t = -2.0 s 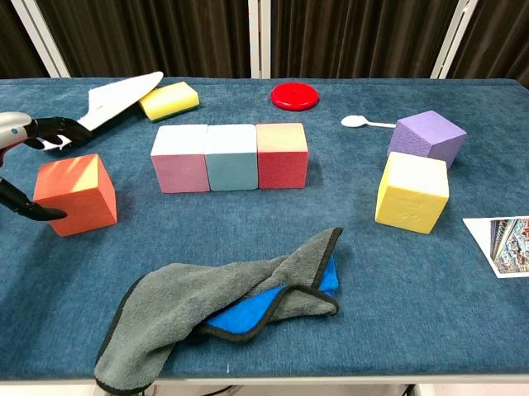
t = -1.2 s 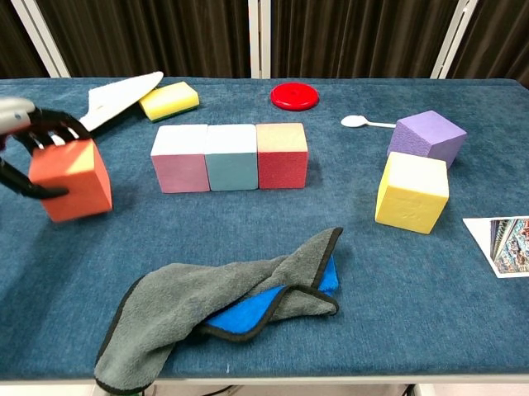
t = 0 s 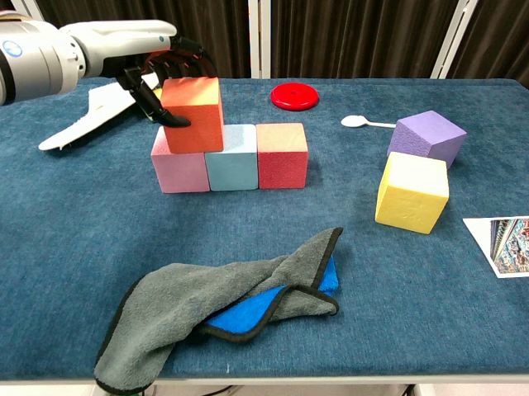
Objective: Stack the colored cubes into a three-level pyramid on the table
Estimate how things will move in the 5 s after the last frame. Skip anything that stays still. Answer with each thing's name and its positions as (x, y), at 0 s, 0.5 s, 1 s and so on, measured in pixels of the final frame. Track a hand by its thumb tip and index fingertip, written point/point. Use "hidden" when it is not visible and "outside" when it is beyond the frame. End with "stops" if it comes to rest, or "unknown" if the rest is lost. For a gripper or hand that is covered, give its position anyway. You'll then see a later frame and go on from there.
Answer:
yellow cube: (412, 192) (412, 192) (412, 192) (412, 192) (412, 192) (412, 192) (412, 192) (412, 192) (412, 192) (412, 192) (391, 190)
left robot hand: (189, 123)/(213, 79) (193, 121)/(221, 78) (195, 123)/(222, 80) (194, 124)/(221, 81) (193, 124)/(221, 81) (195, 124)/(221, 81) (200, 123)/(220, 75) (178, 109)/(191, 46) (83, 75)/(60, 14) (32, 78)/(18, 0) (17, 74)/(0, 0)
right robot hand: outside outside outside outside outside outside outside outside outside (476, 196)/(402, 114) (410, 208)/(337, 128)

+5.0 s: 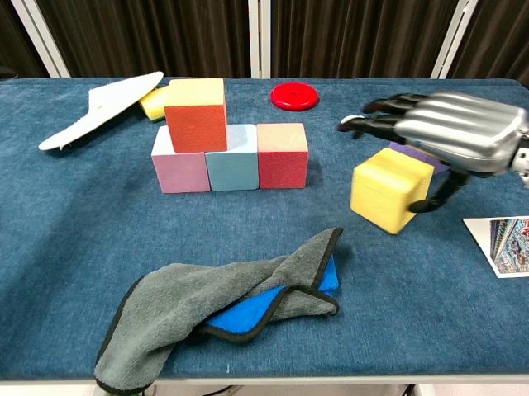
yellow cube: (391, 190) (387, 196) (387, 190) (390, 160) (372, 106) (318, 84) (281, 101) (266, 109) (255, 113) (249, 114) (250, 115)
left robot hand: (17, 74)/(0, 0) (11, 80)/(0, 0) (10, 82)/(0, 3) (5, 85)/(0, 6) outside outside outside outside outside outside outside
right robot hand: (410, 208)/(337, 128) (411, 212)/(335, 137) (421, 209)/(354, 150) (417, 179)/(366, 118) (391, 126)/(359, 62) (335, 102)/(308, 45) (298, 116)/(268, 63) (284, 123)/(254, 71) (272, 126)/(240, 76) (267, 127)/(235, 77) (267, 130)/(236, 78)

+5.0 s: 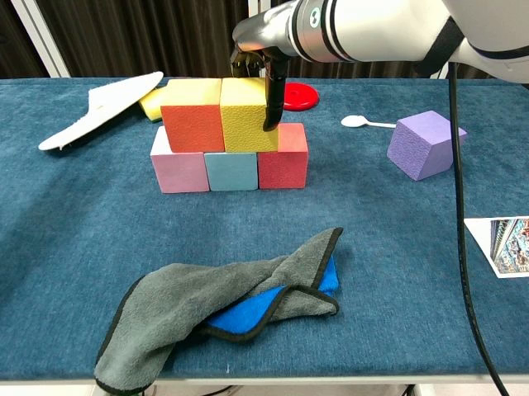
left robot hand: outside (0, 128)/(10, 40) (0, 129)/(11, 42) (0, 131)/(12, 44) (0, 133)/(13, 45) (0, 134)/(15, 47) (0, 137)/(14, 51) (0, 140)/(13, 54) (0, 142)/(14, 56) stops
right robot hand: (267, 130)/(236, 78) (267, 130)/(231, 69) (268, 128)/(231, 63) (269, 129)/(231, 63) (268, 124)/(227, 52) (256, 115)/(214, 41) (230, 121)/(190, 56) (220, 119)/(186, 62) (221, 120)/(188, 64) stops

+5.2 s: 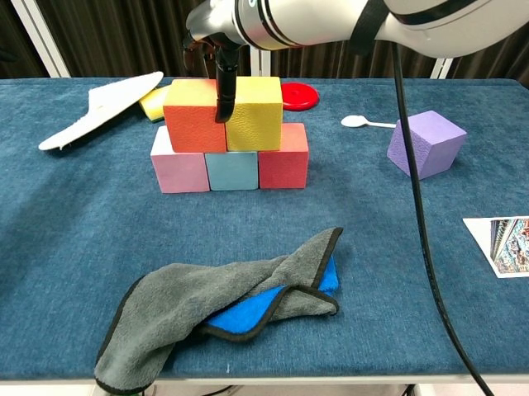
left robot hand: (0, 144)/(17, 59) (0, 144)/(20, 58) (0, 145)/(20, 59) (0, 147)/(20, 60) (0, 148)/(23, 60) (1, 149)/(24, 62) (1, 151)/(25, 63) (3, 151)/(28, 64) (2, 154)/(28, 67) (9, 164)/(39, 81) (30, 176)/(64, 102)
right robot hand: (221, 121)/(187, 68) (224, 121)/(189, 65) (222, 120)/(188, 64) (224, 121)/(189, 64) (214, 116)/(173, 52) (184, 109)/(131, 31) (179, 146)/(115, 70) (183, 148)/(119, 73) (212, 121)/(161, 47) (312, 88)/(281, 33) (361, 128)/(311, 98)

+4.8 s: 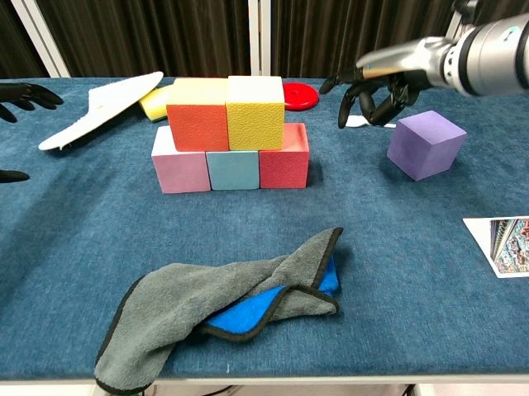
orange cube: (198, 114) (198, 114) (185, 116) stops
yellow cube: (255, 113) (255, 113) (242, 114) stops
purple cube: (427, 145) (427, 145) (427, 145) (427, 145) (427, 145) (427, 145) (417, 109) (355, 39) (277, 16) (240, 35) (214, 43)
pink cube: (181, 158) (181, 158) (169, 161) stops
light blue cube: (233, 157) (233, 157) (221, 158) stops
red cube: (283, 156) (283, 156) (270, 157) stops
left robot hand: (28, 177)/(63, 102) (33, 176)/(65, 102) (34, 177)/(67, 103) (16, 166)/(47, 88) (5, 160)/(34, 79) (5, 158)/(33, 78) (1, 160)/(24, 81) (0, 162)/(15, 84) (0, 164)/(8, 84) (0, 165)/(12, 86) (0, 167)/(12, 89)
right robot hand: (374, 122)/(322, 92) (335, 139)/(291, 110) (319, 141)/(275, 111) (391, 127)/(346, 58) (463, 140)/(408, 71) (449, 154)/(402, 106) (433, 120)/(398, 74) (369, 42)/(336, 21) (285, 15)/(259, 0) (243, 42)/(225, 0) (215, 53)/(199, 1)

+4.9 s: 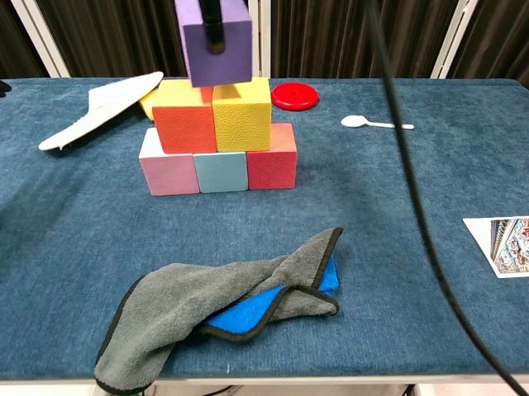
purple cube: (215, 40) (211, 54) (208, 62) (208, 62) (202, 51) (203, 52) (203, 58) (200, 59) (198, 62) (204, 62) (203, 63)
left robot hand: (0, 167)/(12, 89) (0, 168)/(12, 91) (0, 171)/(11, 94) (0, 173)/(11, 97) (0, 173)/(12, 96) (0, 174)/(14, 97) (0, 175)/(15, 99) (0, 176)/(17, 99) (0, 178)/(15, 101) (0, 178)/(17, 101) (0, 177)/(19, 100)
right robot hand: (216, 51)/(202, 0) (211, 62)/(188, 6) (203, 63)/(178, 8) (222, 64)/(180, 12) (225, 59)/(187, 5) (224, 61)/(194, 8) (223, 66)/(198, 14) (220, 67)/(195, 15) (217, 70)/(193, 18) (224, 70)/(199, 18) (223, 71)/(195, 17)

